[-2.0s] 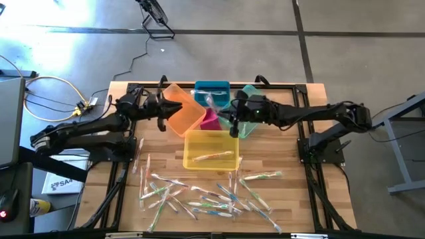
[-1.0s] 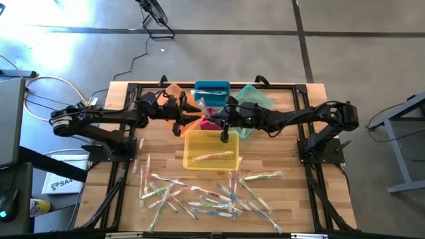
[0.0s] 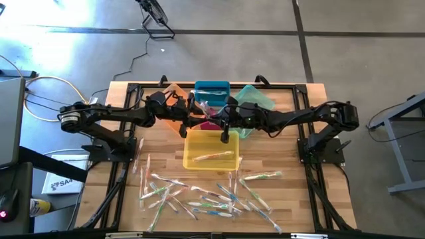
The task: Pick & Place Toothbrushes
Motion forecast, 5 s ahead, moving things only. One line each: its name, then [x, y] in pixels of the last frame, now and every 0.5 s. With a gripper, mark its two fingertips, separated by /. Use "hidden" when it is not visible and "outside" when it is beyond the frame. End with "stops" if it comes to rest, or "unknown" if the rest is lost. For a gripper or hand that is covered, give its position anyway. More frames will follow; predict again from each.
wrapped red and white toothbrush: [209, 115] [209, 115] [209, 114] [208, 116] [203, 105] [187, 98] [178, 103] [176, 108] [177, 111] [179, 112] [181, 113]
robot's left gripper: [210, 115]/[209, 121] [209, 116]/[209, 118] [210, 117]/[209, 118] [210, 118]/[209, 119] [204, 106]/[204, 107] [187, 98]/[188, 99] [179, 105]/[180, 106] [179, 109]/[180, 110] stops
robot's right gripper: [208, 119]/[208, 118] [208, 119]/[208, 119] [208, 121]/[209, 118] [213, 121]/[215, 112] [223, 123]/[226, 115] [231, 128]/[233, 122] stops

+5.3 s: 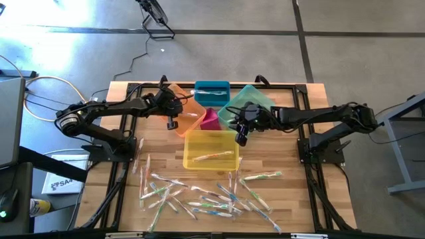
robot's right gripper: [229, 127]/[230, 123] [228, 126]/[229, 123] [232, 124]/[232, 124] [243, 121]/[243, 120] [254, 120]/[254, 120] [253, 120]/[253, 120] [253, 133]/[253, 133] [259, 150]/[259, 150] [268, 169]/[268, 169] [271, 175]/[271, 174] [269, 178]/[270, 171]

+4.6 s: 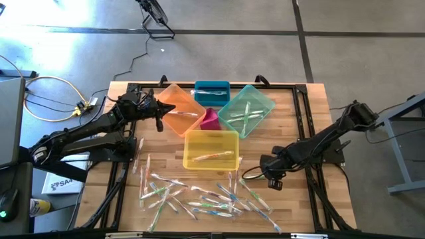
wrapped green and white toothbrush: [262, 176] [262, 176] [262, 176] [263, 175] [266, 170] [263, 161] [256, 144] [250, 123] [244, 108] stops
robot's right gripper: [270, 175]/[270, 173] [269, 178]/[270, 171] [267, 178]/[268, 172] [269, 175]/[269, 173] [274, 176]/[274, 176] [271, 162]/[271, 162] [265, 147]/[265, 147] [260, 124]/[260, 124] [255, 108]/[255, 108] [254, 110]/[254, 110] [253, 112]/[253, 112]

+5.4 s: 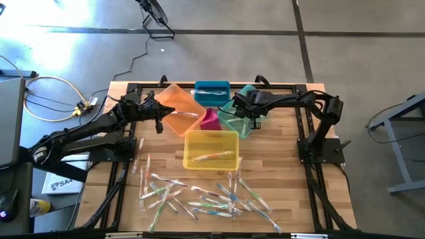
robot's right gripper: [253, 112]/[253, 111] [254, 108]/[254, 105] [250, 111]/[250, 108] [244, 127]/[246, 124] [240, 152]/[241, 150] [240, 161]/[241, 159] [234, 165]/[235, 164] [232, 165]/[232, 165] [236, 171]/[236, 171] [239, 180]/[239, 180] [245, 182]/[248, 178]

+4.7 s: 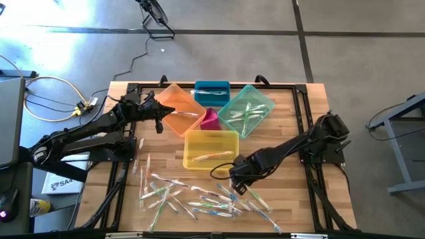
wrapped green and white toothbrush: [255, 195] [255, 195] [255, 195] [256, 195] [257, 195] [258, 194] [259, 186] [259, 172] [258, 156] [255, 136] [251, 123]
robot's right gripper: [246, 181]/[246, 180] [243, 181]/[247, 177] [242, 182]/[246, 178] [240, 185]/[244, 181] [242, 188]/[246, 184] [245, 186]/[246, 186] [245, 183]/[245, 182] [247, 165]/[247, 165] [248, 146]/[248, 146] [241, 130]/[241, 130] [233, 106]/[233, 106]

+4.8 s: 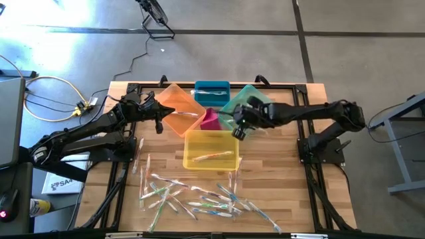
wrapped green and white toothbrush: [253, 125] [249, 119] [245, 114] [242, 110] [243, 114] stops
robot's right gripper: [236, 118]/[236, 117] [233, 97]/[233, 97] [232, 98]/[232, 97] [230, 108]/[230, 107] [231, 116]/[231, 114] [233, 113]/[233, 108] [229, 120]/[231, 117] [226, 135]/[228, 132] [226, 149]/[228, 147] [222, 155]/[223, 152] [224, 171]/[226, 168]

